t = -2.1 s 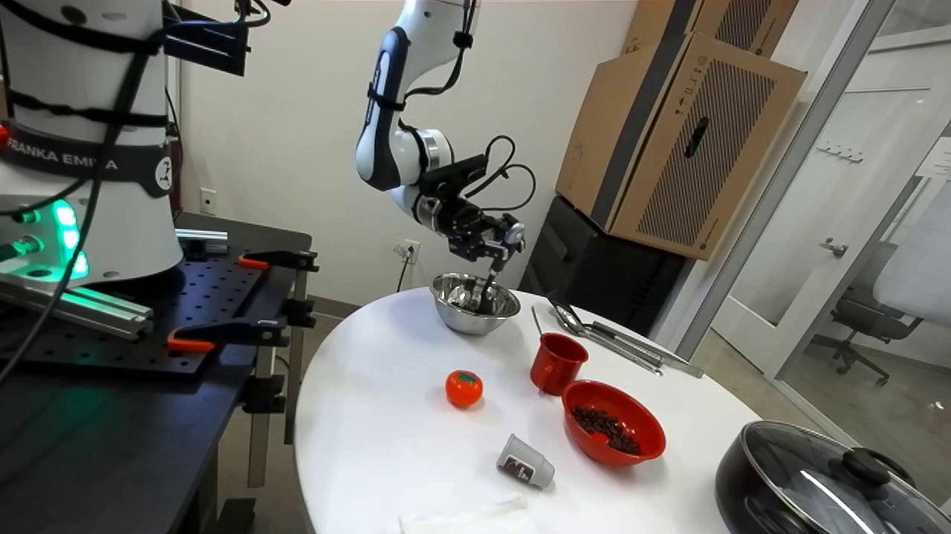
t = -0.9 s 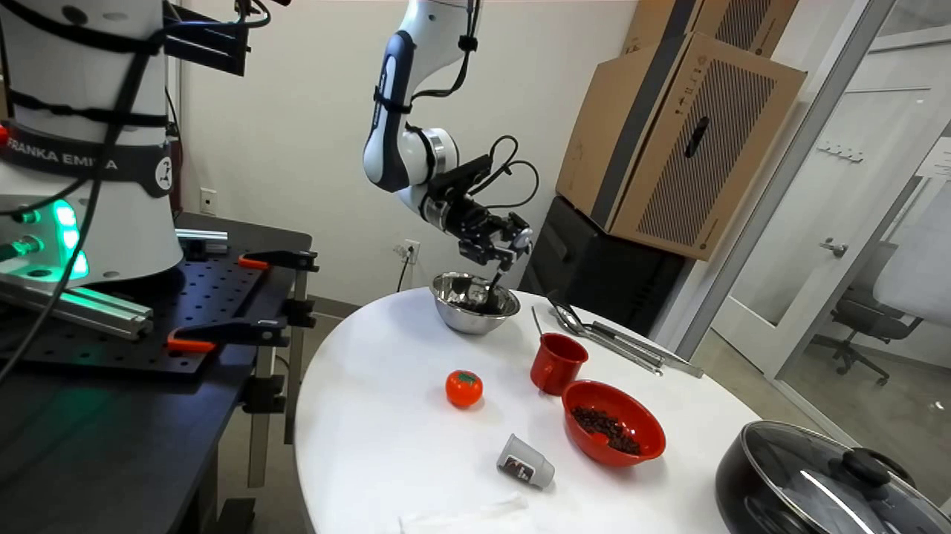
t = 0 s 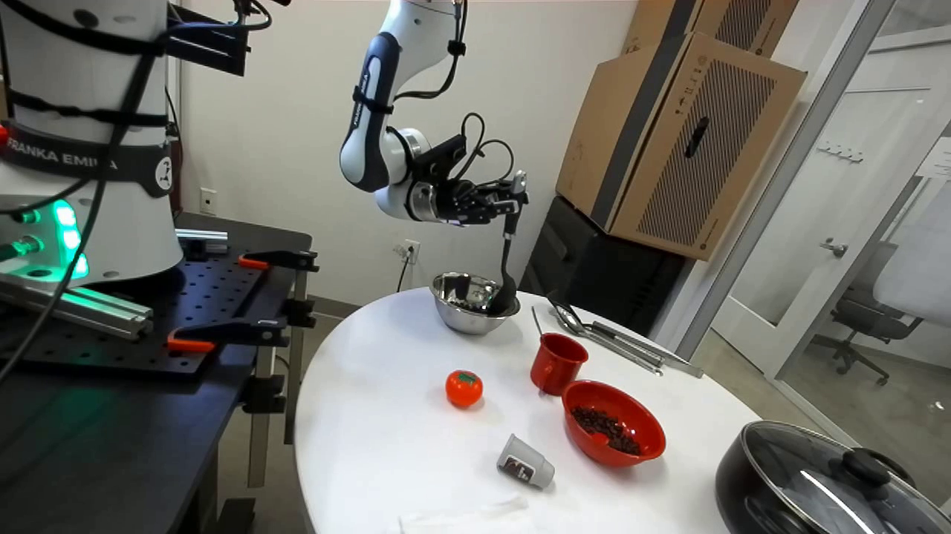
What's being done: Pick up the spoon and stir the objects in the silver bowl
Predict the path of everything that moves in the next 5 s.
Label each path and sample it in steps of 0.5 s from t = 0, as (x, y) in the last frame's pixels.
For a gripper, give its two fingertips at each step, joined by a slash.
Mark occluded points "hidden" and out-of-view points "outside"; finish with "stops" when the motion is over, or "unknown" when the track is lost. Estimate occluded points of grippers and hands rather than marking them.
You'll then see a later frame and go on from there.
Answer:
black spoon with grey handle: (507, 252) (496, 254) (475, 258) (482, 258) (489, 259) (496, 259) (502, 260) (497, 260) (490, 263) (492, 261) (507, 256)
gripper: (533, 198)/(524, 208) (524, 201)/(515, 209) (510, 221)/(498, 227) (514, 220)/(503, 227) (530, 212)/(519, 220) (532, 212)/(521, 223) (526, 217)/(516, 228) (523, 219)/(513, 231) (516, 225)/(506, 236) (520, 222)/(510, 232) (531, 208)/(523, 220)

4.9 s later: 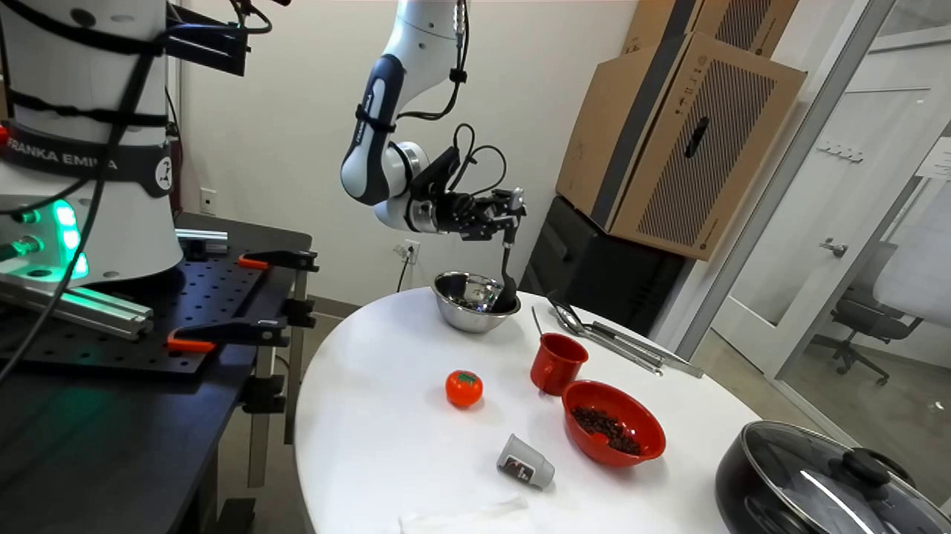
black spoon with grey handle: (507, 257) (507, 250) (503, 249) (499, 251) (499, 260) (498, 269) (491, 281) (481, 286) (478, 300) (474, 304) (464, 302)
gripper: (530, 210)/(522, 221) (529, 196)/(523, 207) (522, 192)/(517, 202) (524, 195)/(516, 206) (533, 166)/(520, 178) (522, 211)/(501, 222) (486, 279)/(462, 284) (457, 288)/(438, 286) (464, 277)/(447, 274) (466, 264)/(450, 260) (458, 262)/(442, 259)

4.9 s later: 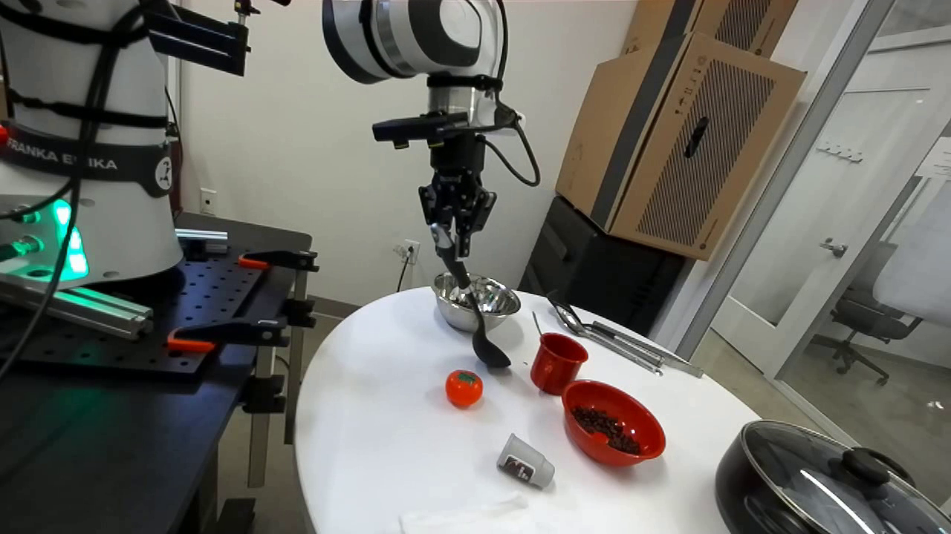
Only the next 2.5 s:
black spoon with grey handle: (471, 300) (446, 308) (437, 321) (451, 337) (469, 342) (475, 349)
gripper: (463, 260)/(447, 257) (429, 282)/(413, 278) (405, 312)/(391, 307) (412, 339)/(400, 335) (432, 351)/(420, 347) (451, 352)/(428, 343)

